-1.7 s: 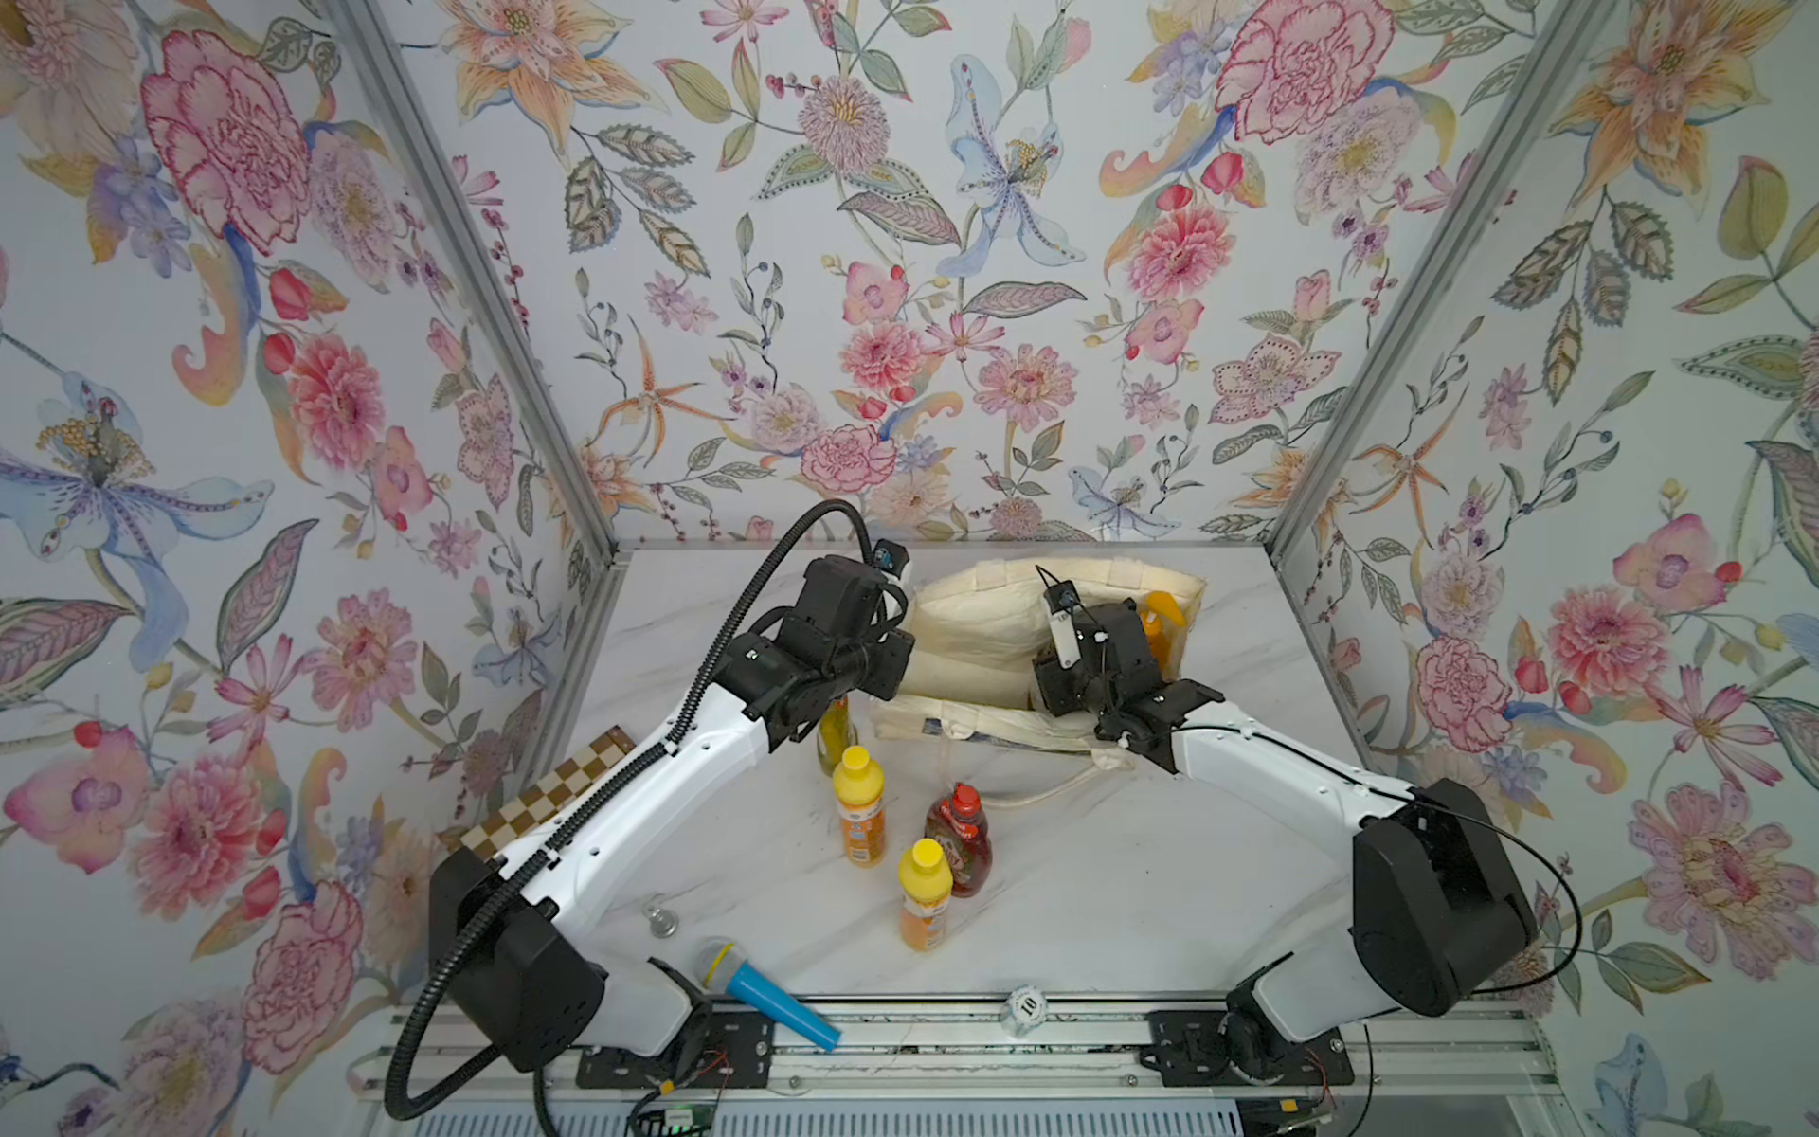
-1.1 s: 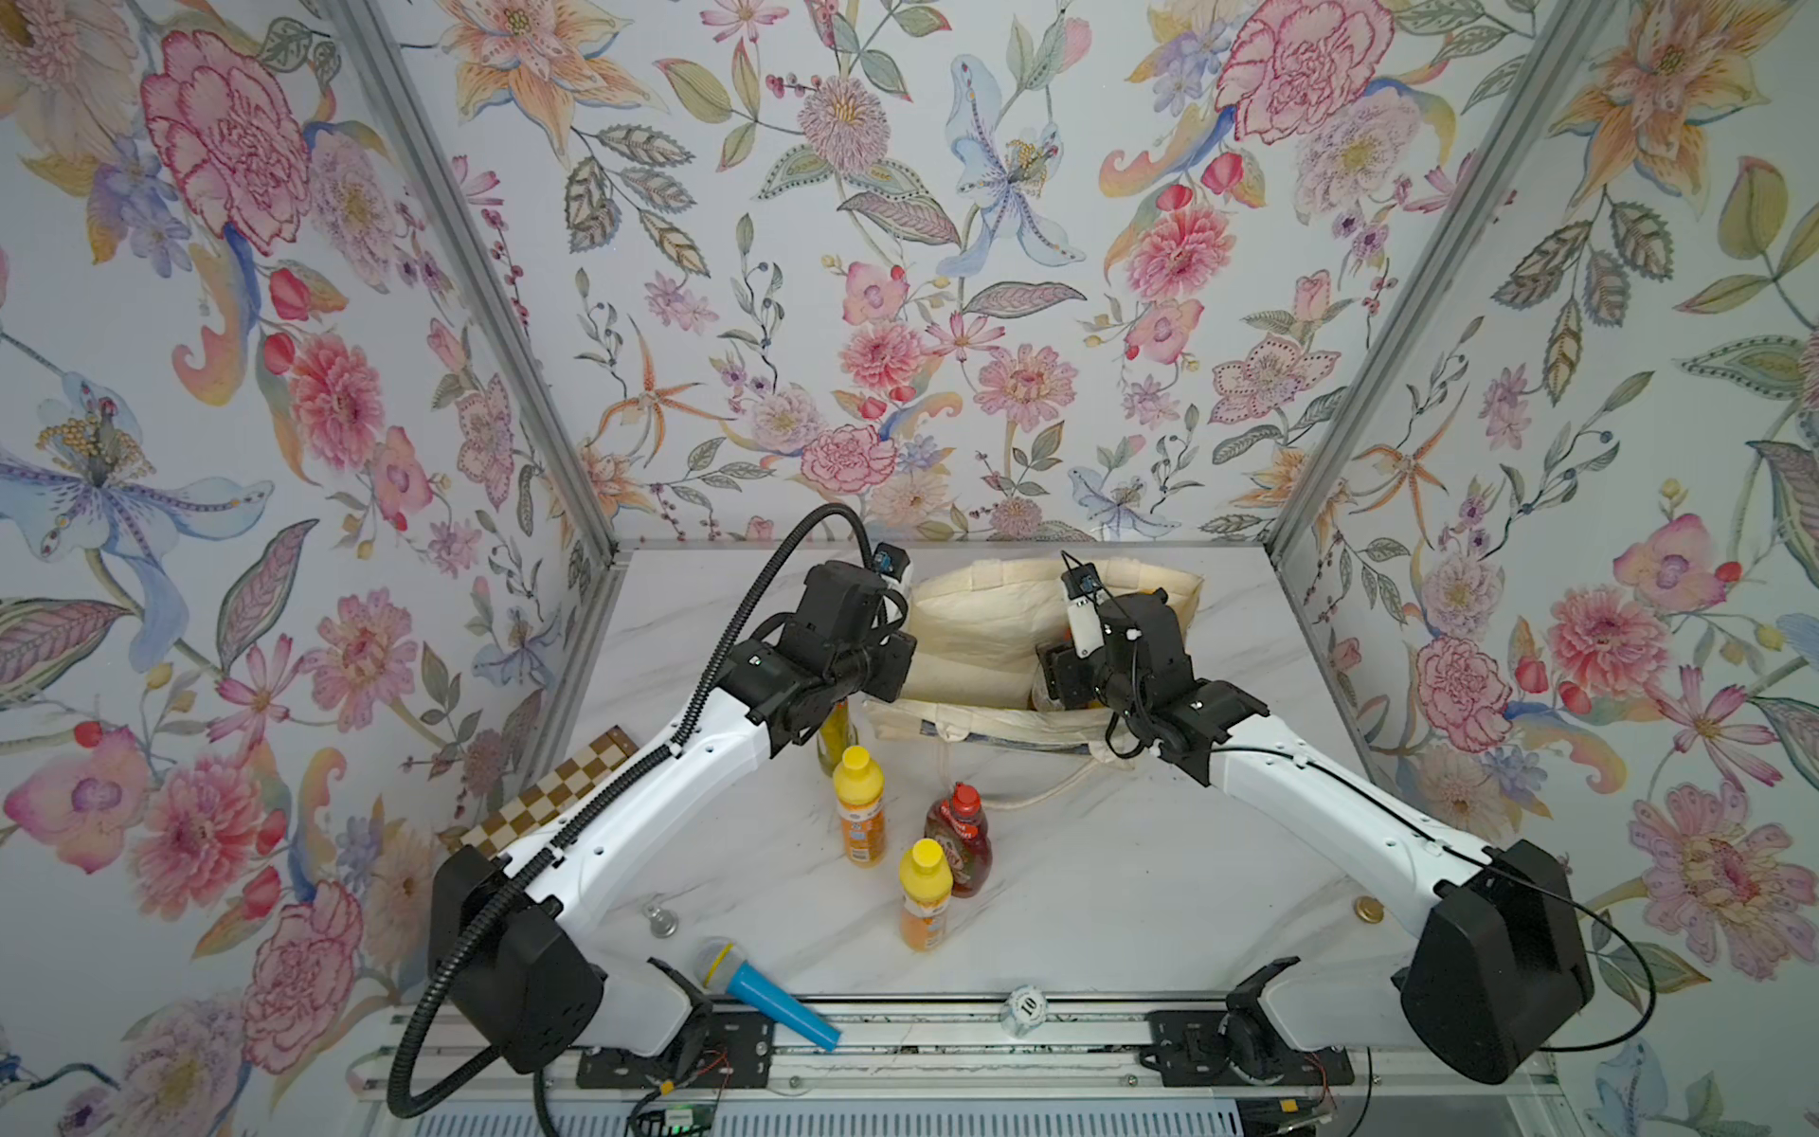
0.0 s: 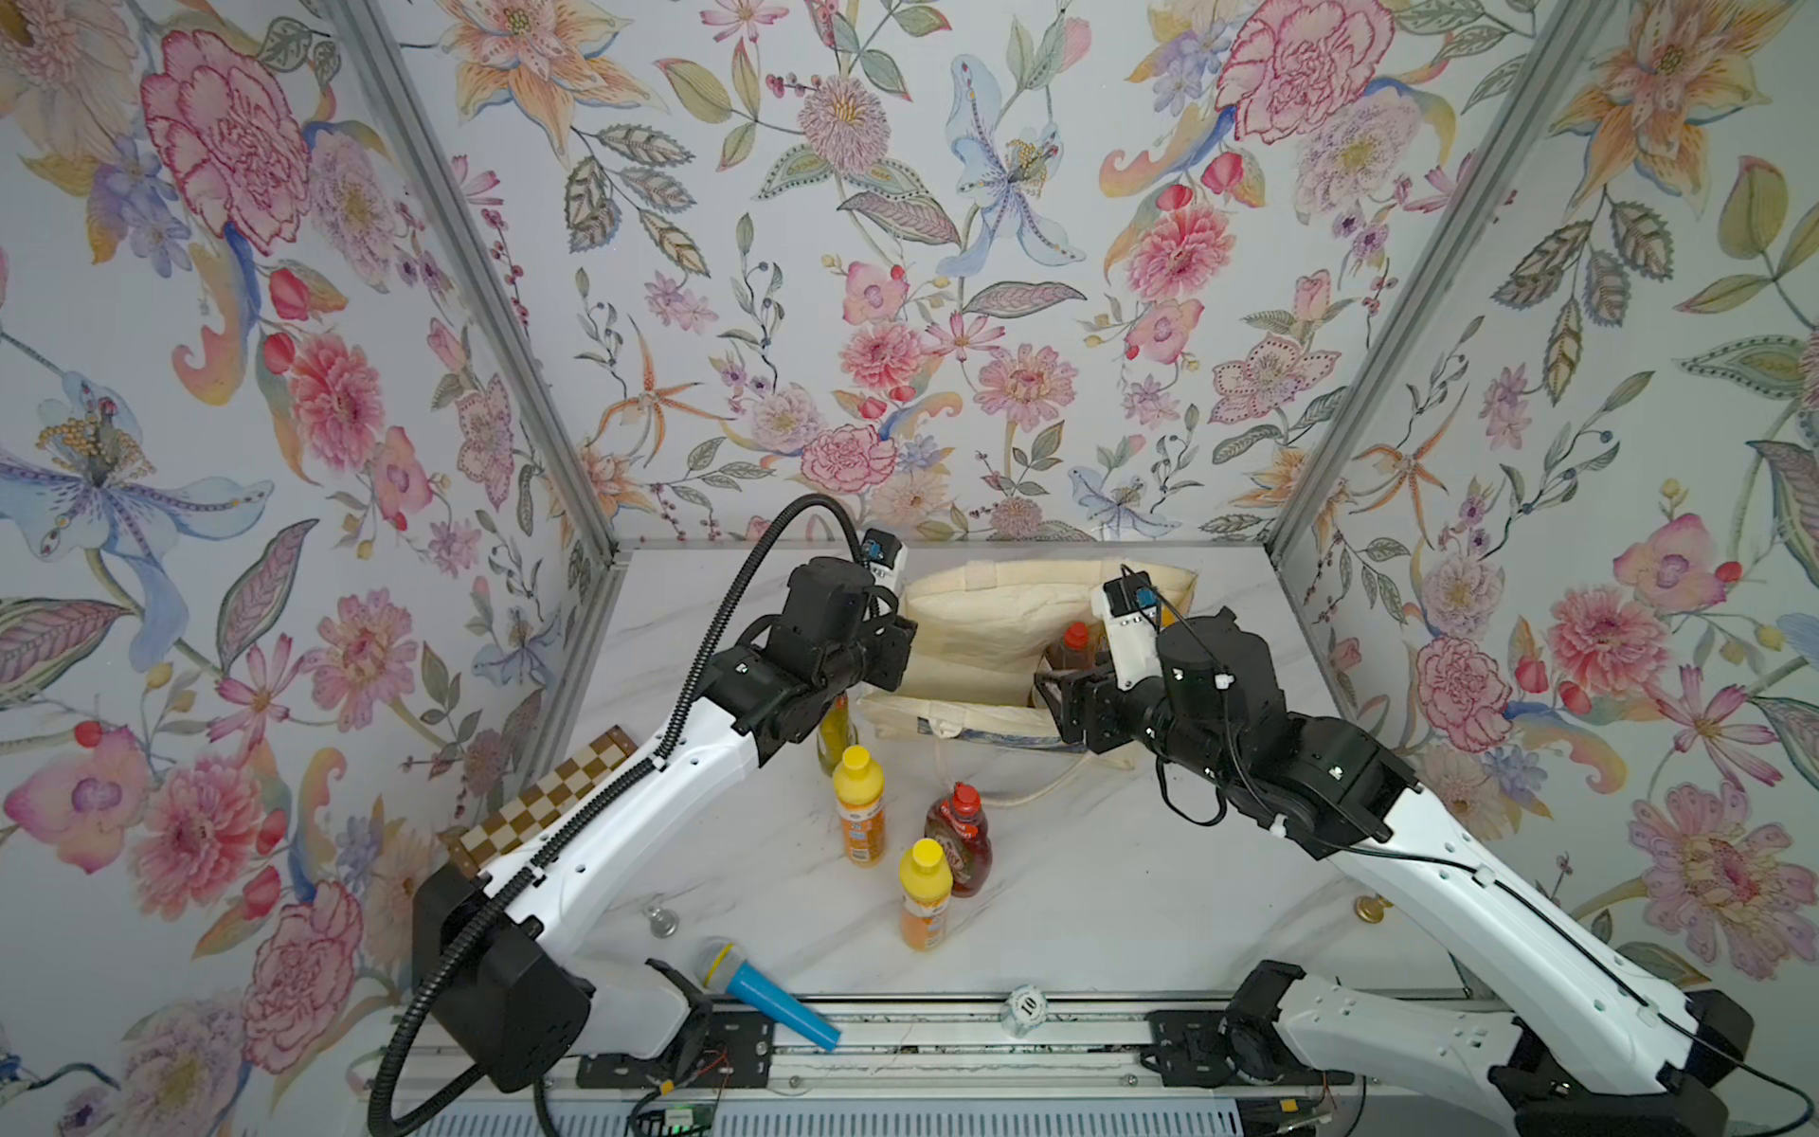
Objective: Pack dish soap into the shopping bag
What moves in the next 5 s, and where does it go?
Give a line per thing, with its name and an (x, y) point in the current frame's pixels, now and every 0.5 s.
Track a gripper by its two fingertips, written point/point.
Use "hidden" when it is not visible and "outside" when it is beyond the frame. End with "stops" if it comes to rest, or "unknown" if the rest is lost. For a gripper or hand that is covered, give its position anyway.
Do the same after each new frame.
red dish soap bottle: (958, 839) (958, 839) (958, 839) (958, 839) (958, 839) (958, 839) (954, 833) (961, 827) (990, 824) (1023, 825) (1036, 814)
right gripper: (1052, 728)/(1037, 677) (1017, 771)/(1012, 722) (982, 815)/(987, 768) (955, 841)/(968, 796) (941, 839)/(958, 796) (934, 833)/(955, 799) (934, 827)/(955, 799) (950, 821)/(969, 795) (982, 820)/(1000, 793) (1011, 821)/(1031, 793) (1028, 810)/(1049, 781)

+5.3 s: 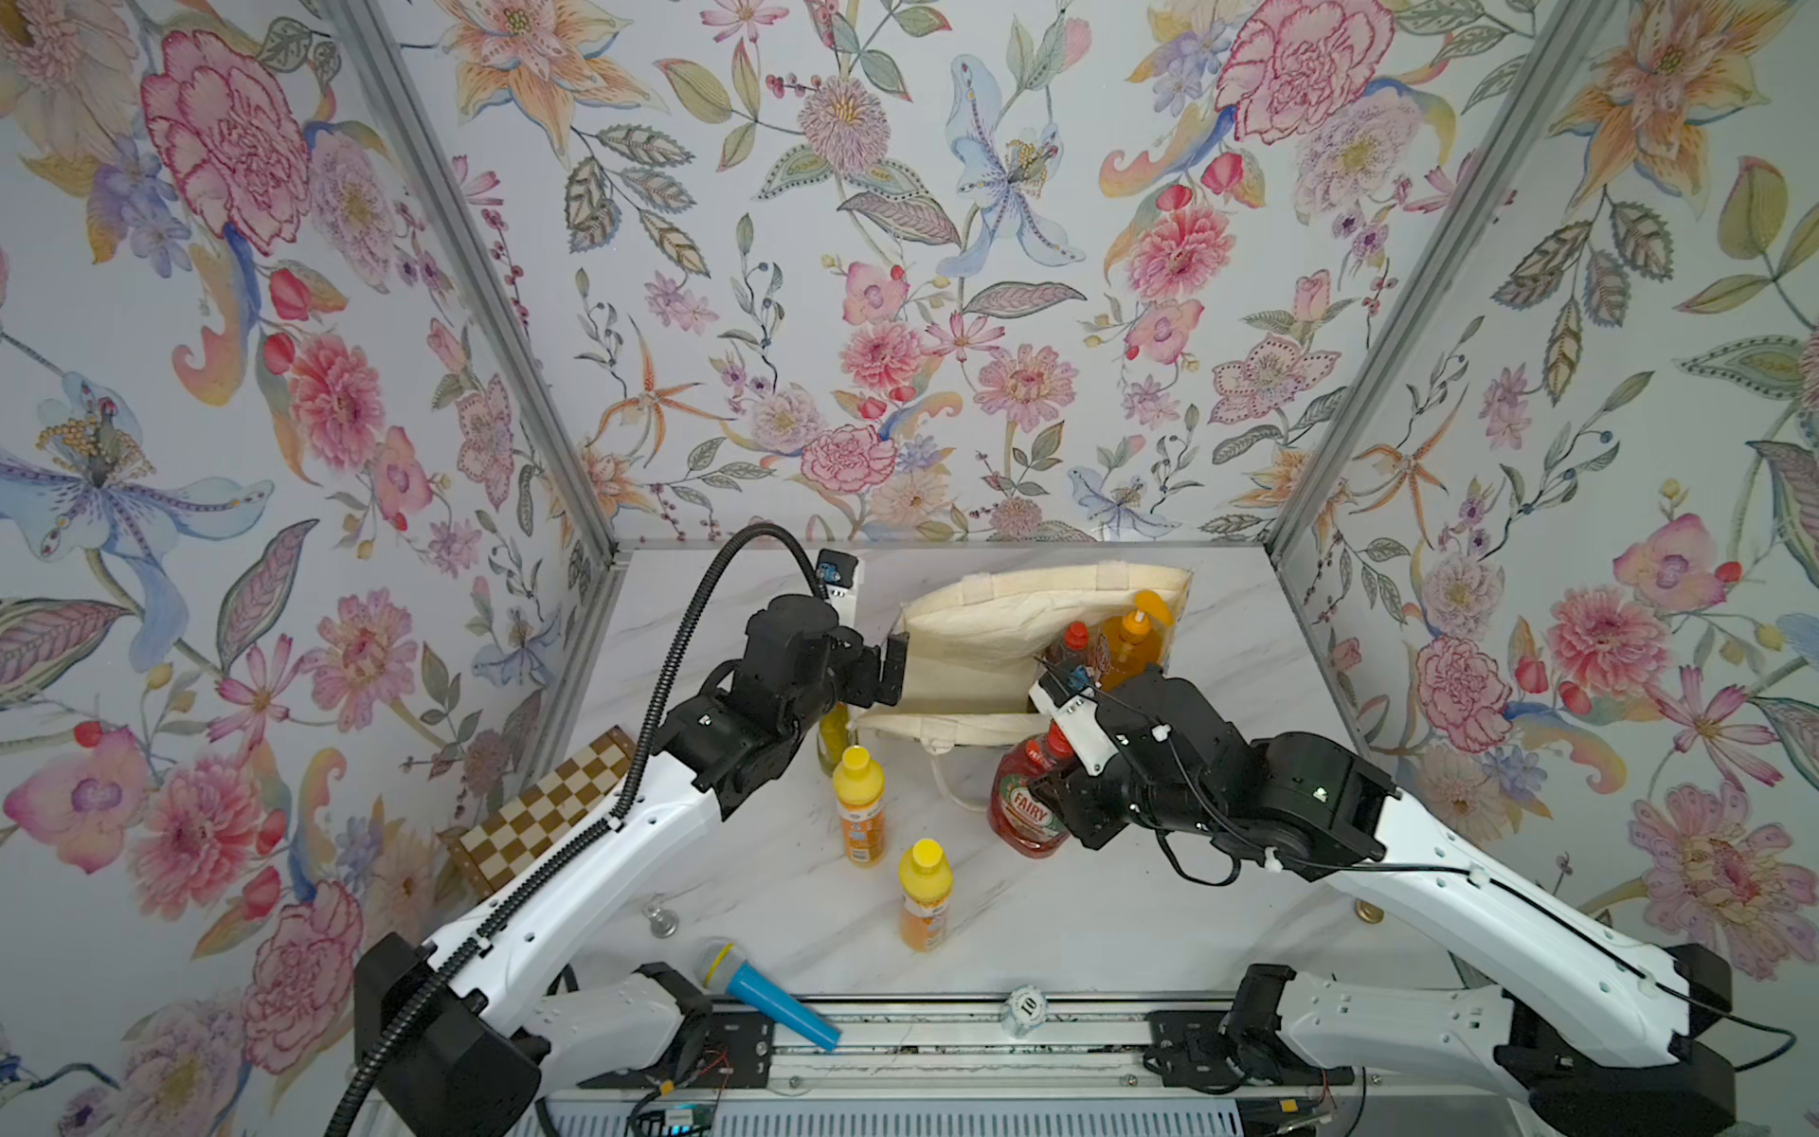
red dish soap bottle: (1037, 793) (1023, 714) (1013, 651) (1019, 649) (1026, 654) (1026, 659) stops
right gripper: (1034, 793)/(1057, 762) (1014, 711)/(1037, 681) (998, 645)/(1021, 618) (999, 647)/(1025, 624) (1012, 657)/(1034, 634) (1012, 662)/(1034, 640) (1012, 677)/(1034, 651) stops

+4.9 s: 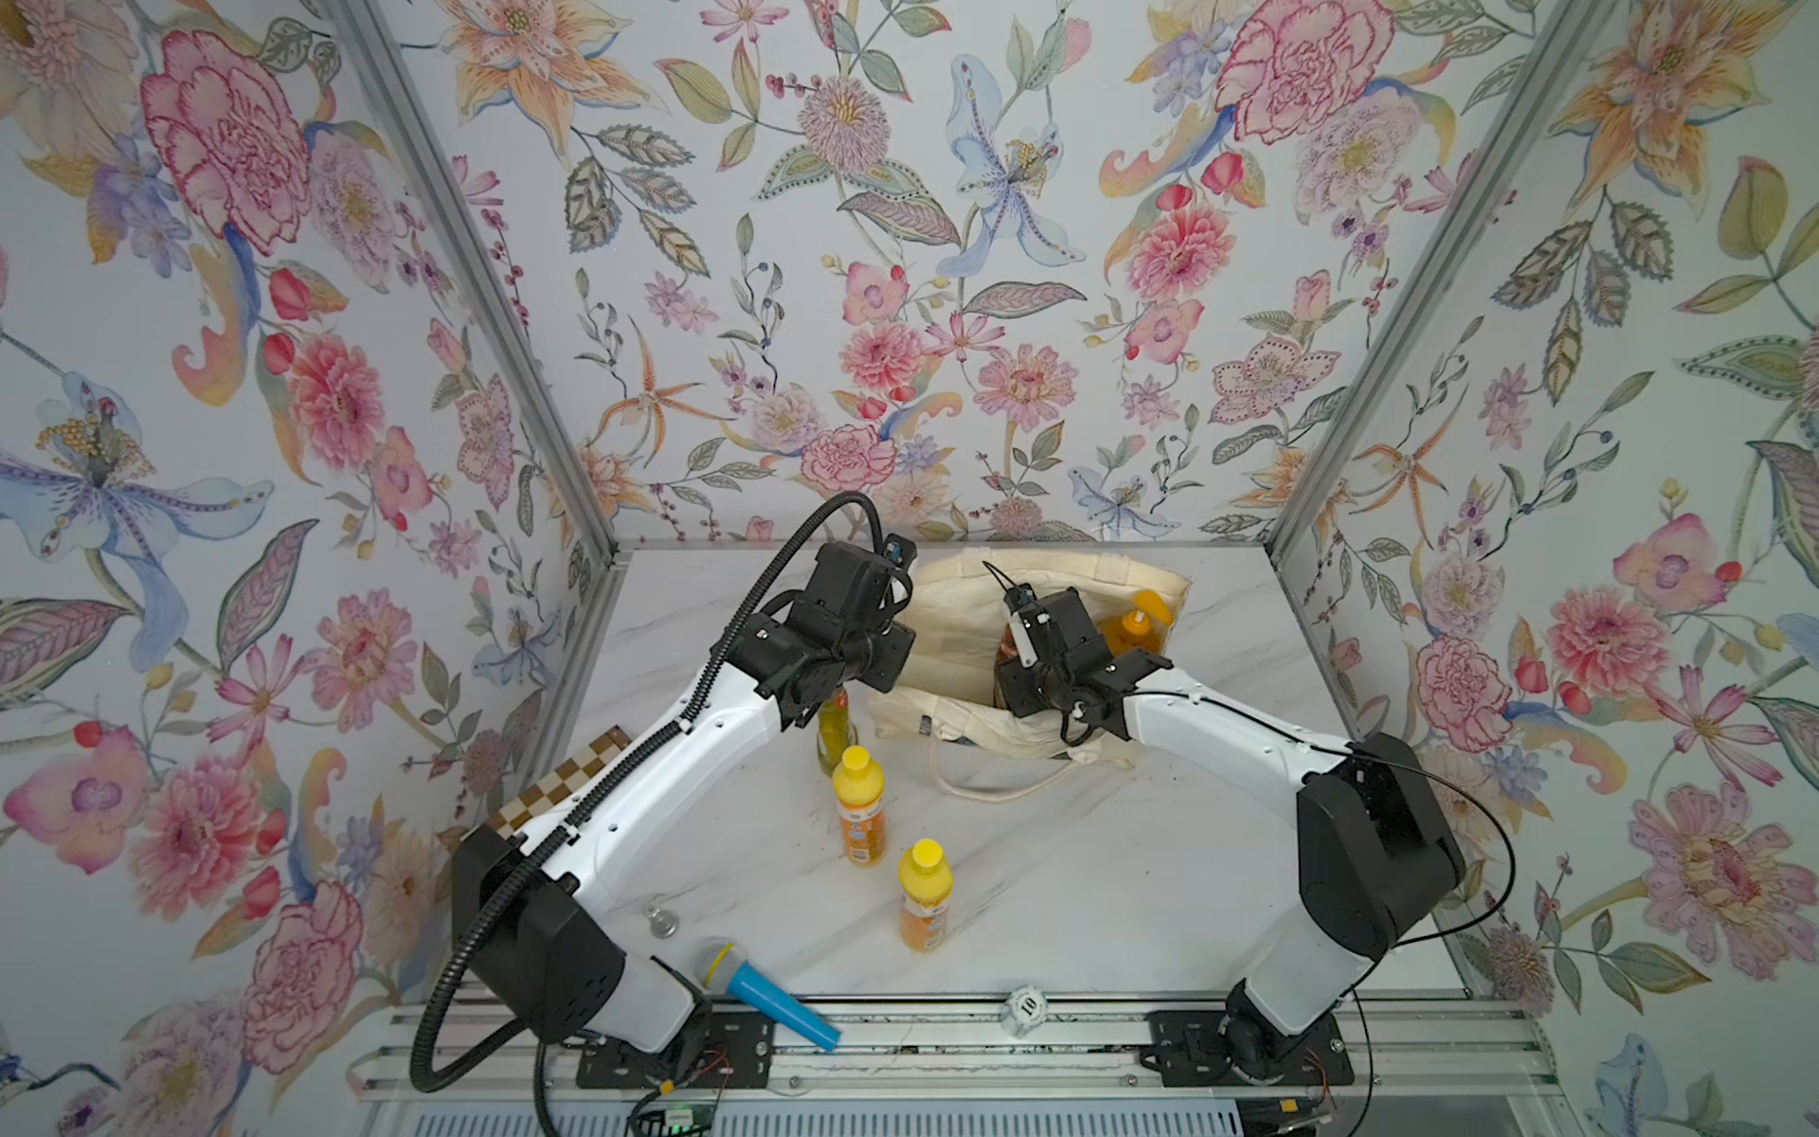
right gripper: (1003, 682)/(1032, 654) (1009, 680)/(1036, 646) (1014, 674)/(1037, 637) (997, 658)/(1025, 629) (986, 653)/(1019, 627) (995, 643)/(1027, 622) (996, 644)/(1029, 624) (1010, 663)/(1040, 638) (1019, 676)/(1043, 648) stops

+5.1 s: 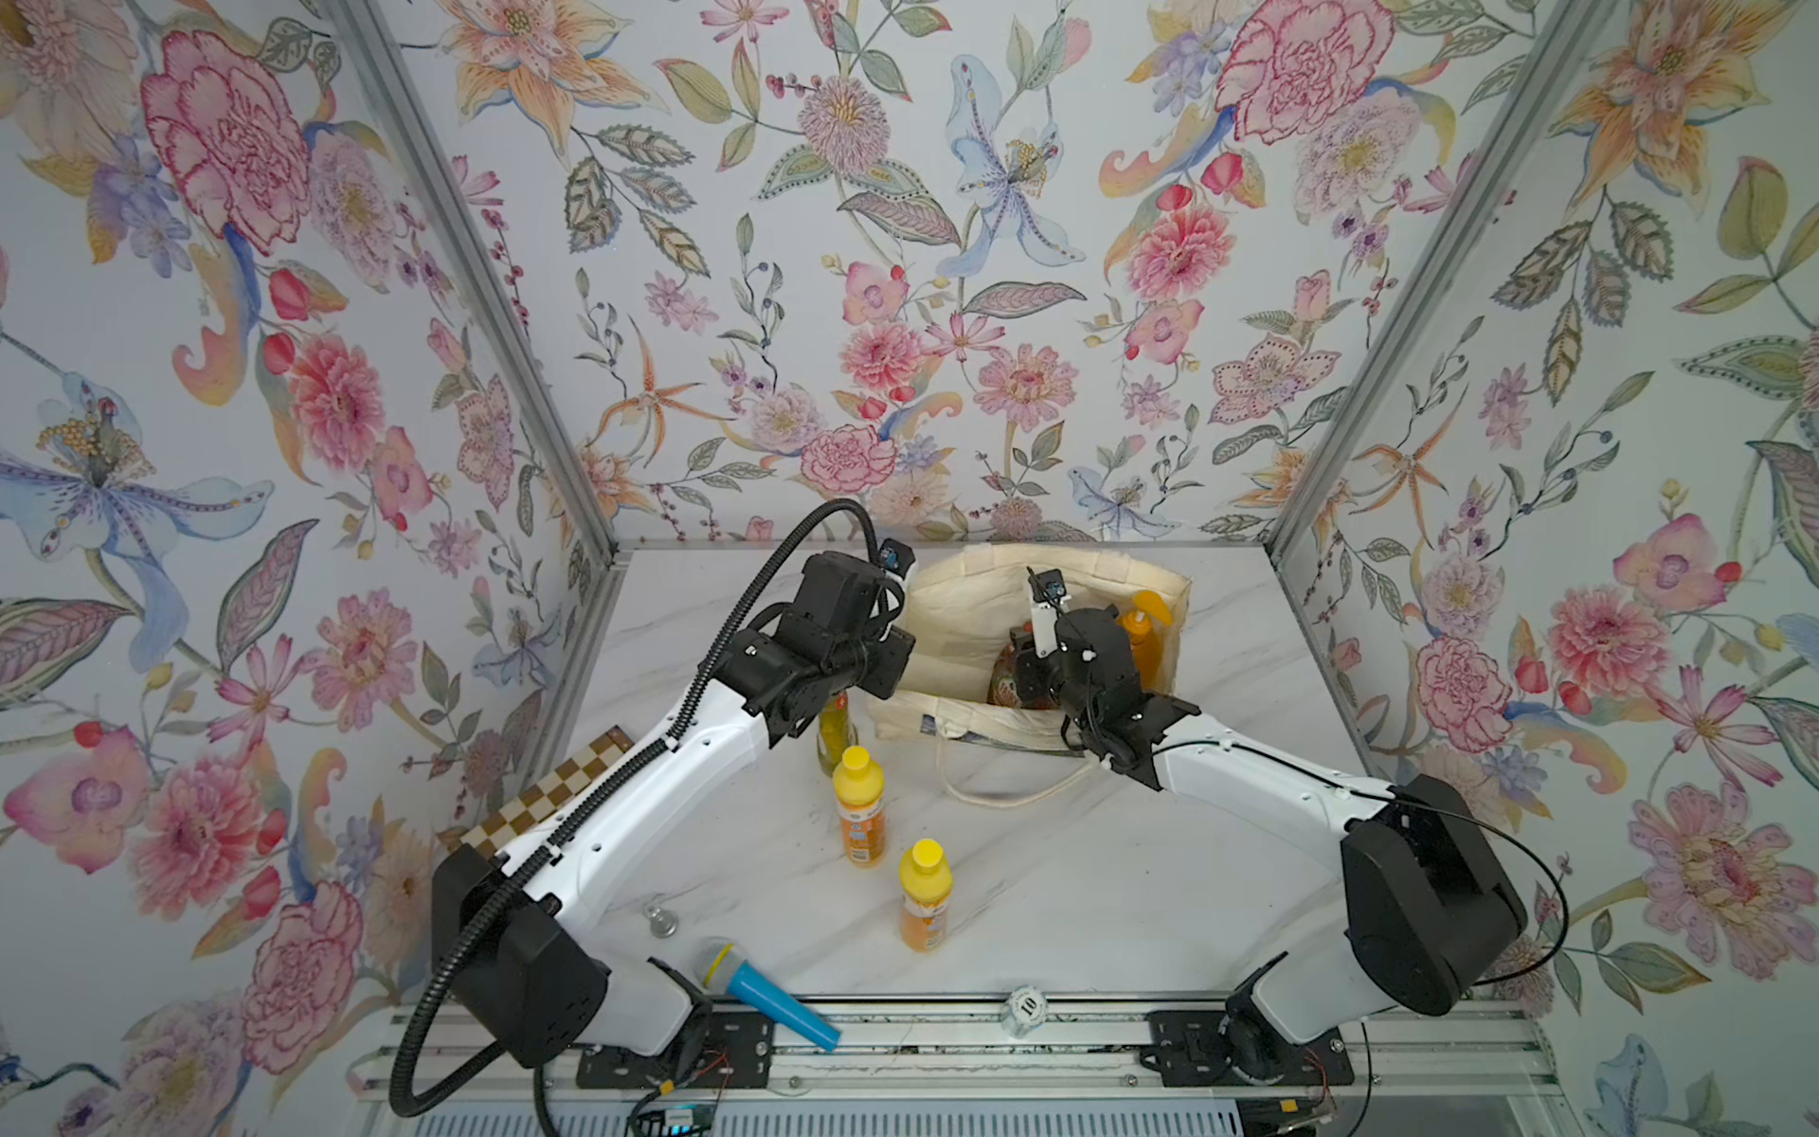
left gripper: (907, 671)/(898, 682) (898, 631)/(898, 671) (919, 647)/(943, 709) (970, 709)/(972, 759) (975, 725)/(970, 758) (982, 722)/(976, 740) (983, 725)/(978, 739) (981, 728)/(975, 742) (983, 719)/(975, 759) (992, 688)/(992, 742) (898, 631)/(952, 657)
right gripper: (1018, 679)/(1040, 651) (1018, 677)/(1037, 648) (1015, 674)/(1034, 645) (1015, 674)/(1034, 645) (1015, 673)/(1034, 645) (1015, 669)/(1032, 640) (1012, 671)/(1026, 637) (1018, 674)/(1003, 625) (1020, 659)/(1000, 600) (1054, 651)/(1040, 588) (1100, 677)/(1088, 614)

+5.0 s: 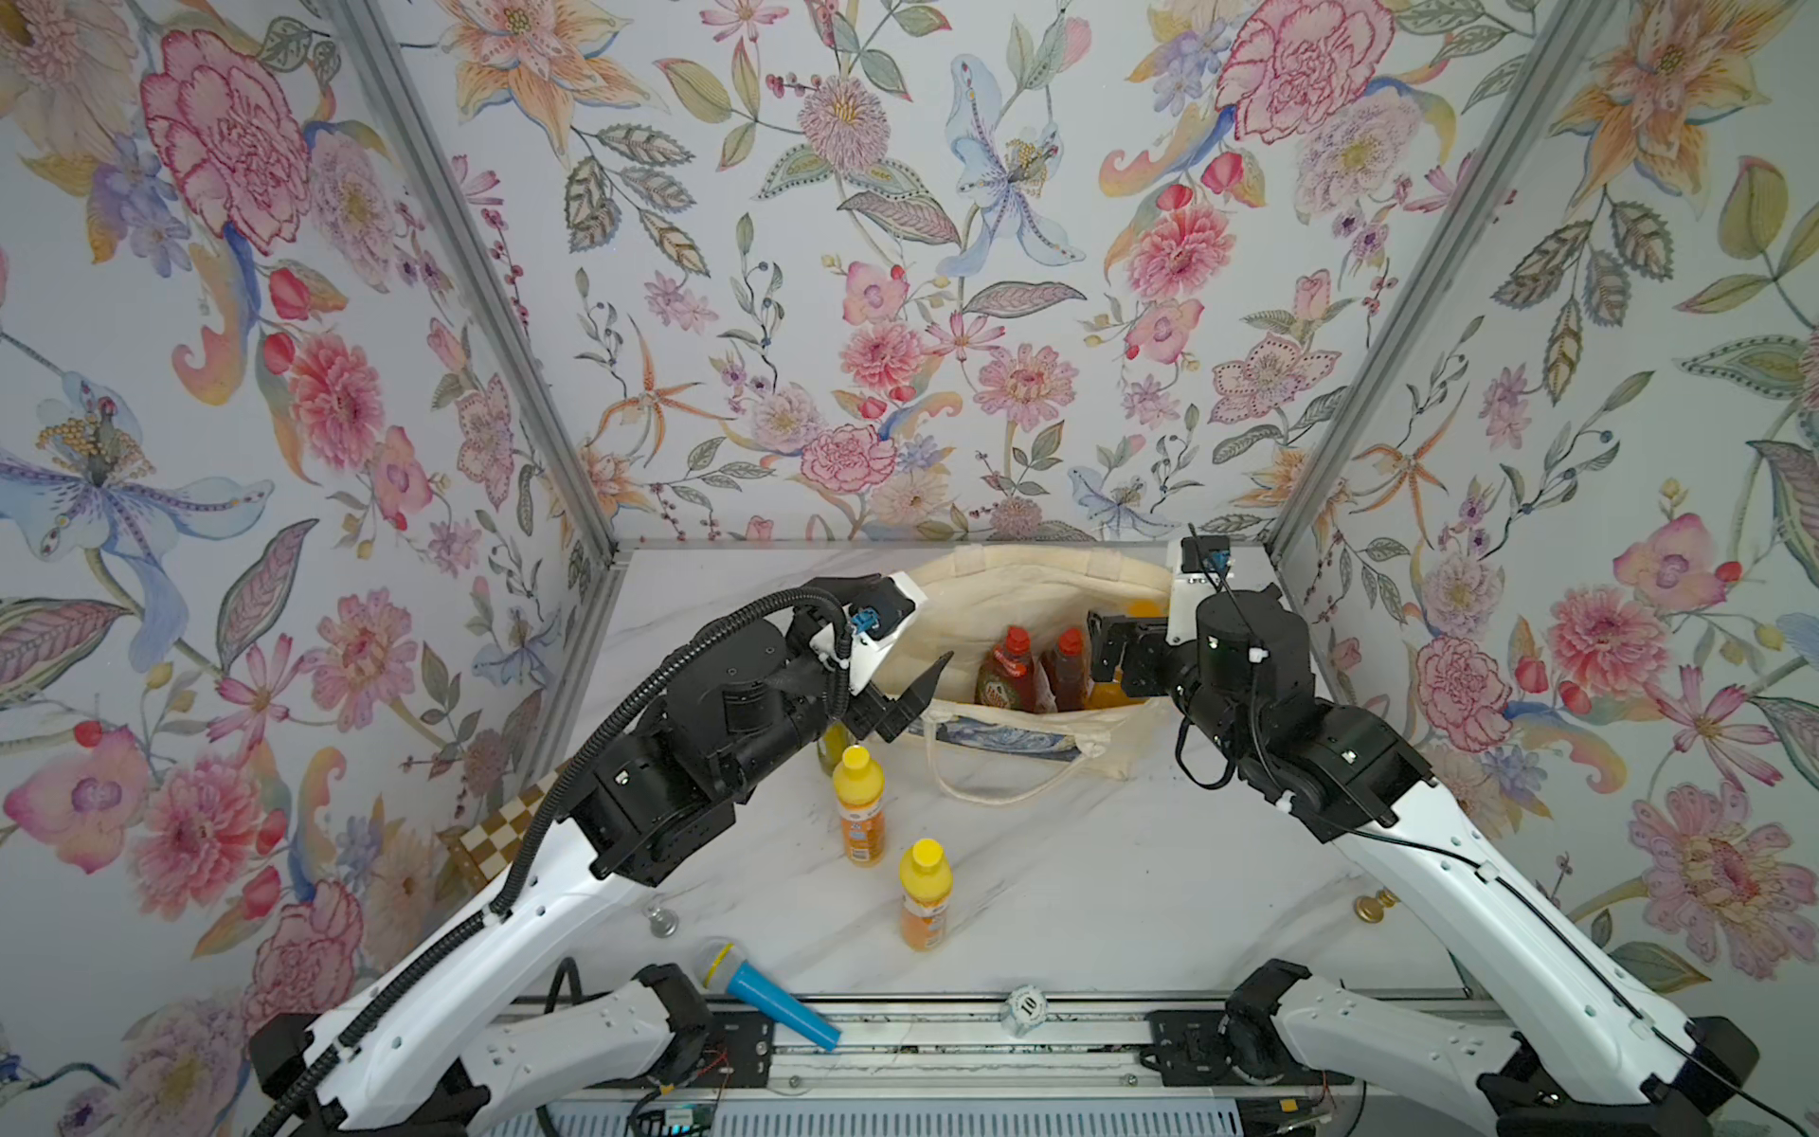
green dish soap bottle: (836, 725) (836, 725) (836, 725) (836, 725) (835, 724) (828, 721) (806, 707) (782, 688) (850, 616) (908, 581) (946, 620)
left gripper: (898, 631)/(952, 657) (823, 672)/(863, 681) (801, 689)/(840, 692) (811, 692)/(853, 695) (814, 694)/(850, 696) (814, 692)/(843, 695) (798, 681)/(826, 684) (773, 665)/(802, 668) (829, 578)/(861, 584) (883, 536)/(917, 544) (929, 583)/(964, 588)
right gripper: (1100, 677)/(1088, 614) (1120, 701)/(1115, 640) (1130, 711)/(1127, 651) (1126, 711)/(1124, 652) (1116, 712)/(1116, 654) (1113, 713)/(1114, 654) (1116, 712)/(1117, 654) (1123, 711)/(1123, 654) (1112, 716)/(1114, 659) (1103, 727)/(1106, 670) (1097, 750)/(1100, 694)

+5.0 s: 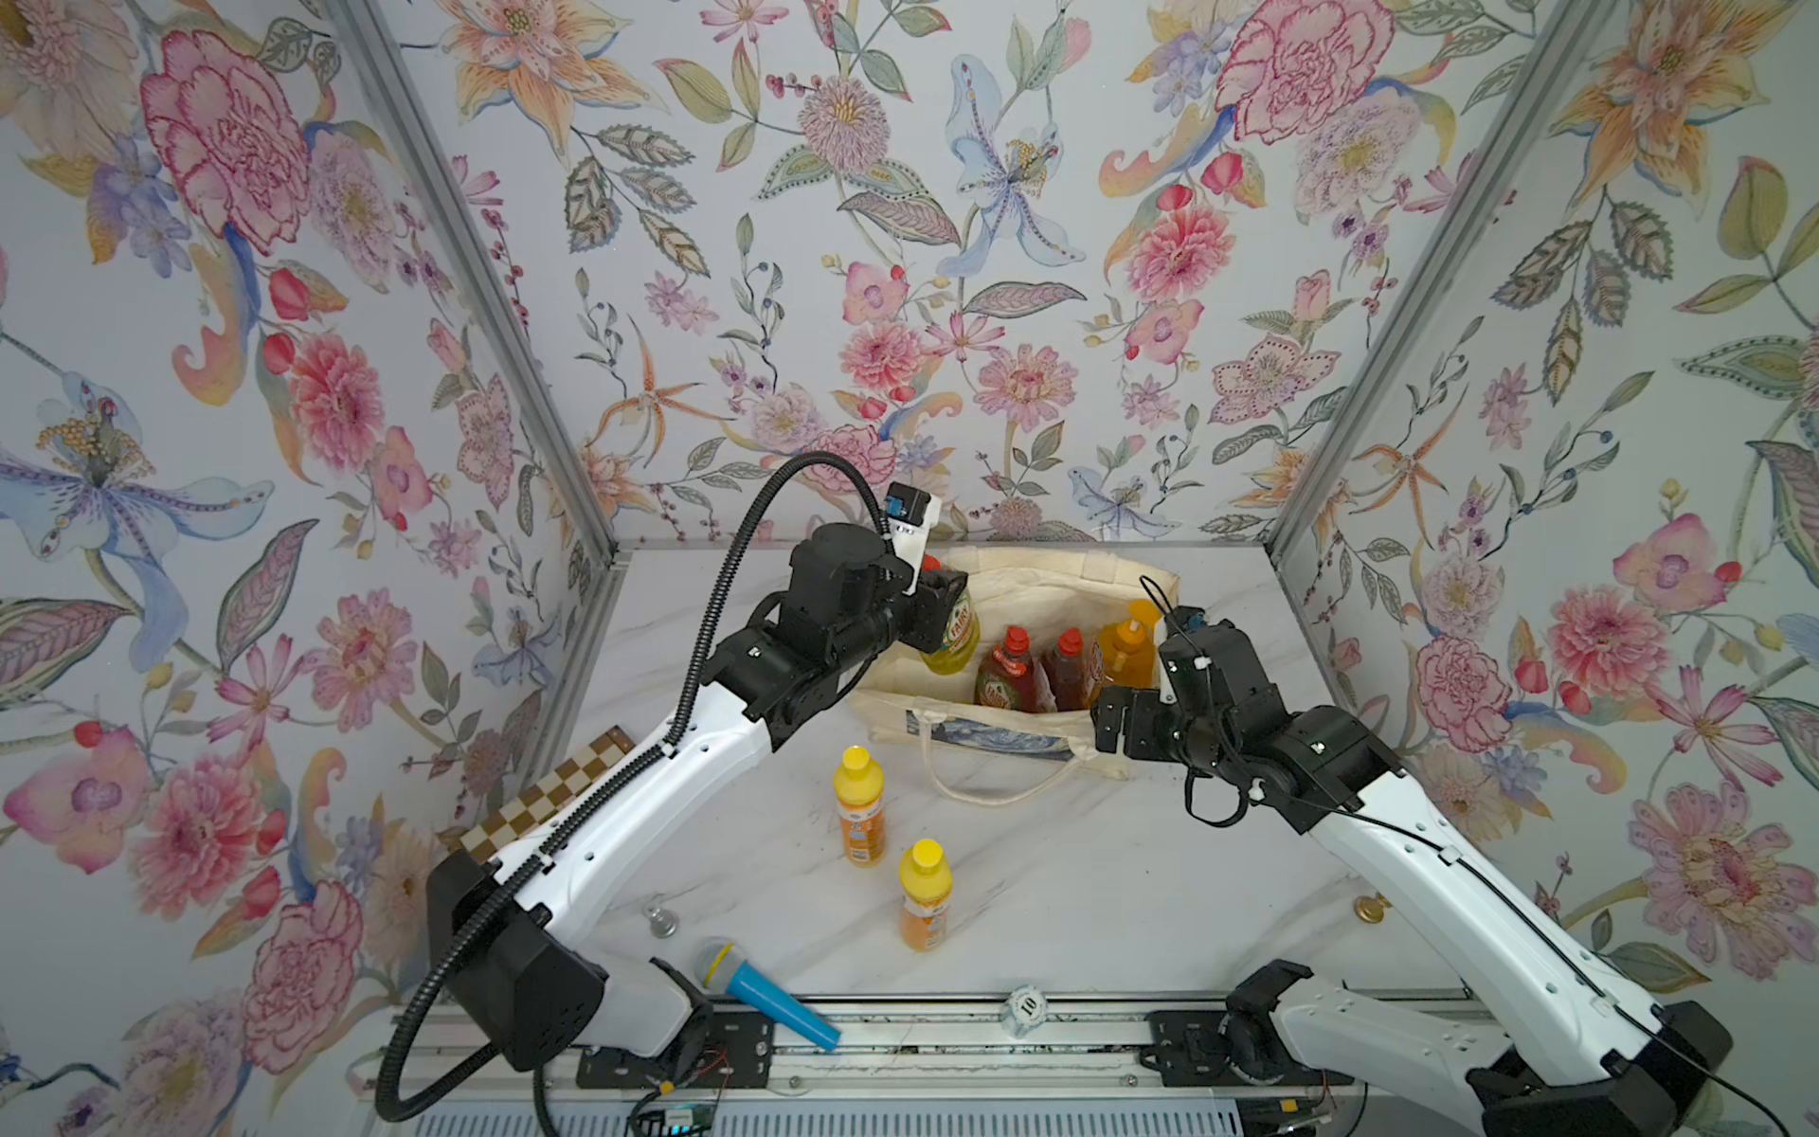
green dish soap bottle: (946, 620) (956, 646) (957, 656) stops
left gripper: (929, 583)/(964, 588) (949, 603)/(980, 610) (957, 621)/(986, 631) (960, 630)/(989, 641) (959, 639)/(987, 650) (958, 642)/(986, 654) (956, 641)/(990, 652) (952, 632)/(998, 644) (950, 620)/(999, 631) (954, 592)/(1005, 600) (949, 554)/(1000, 560)

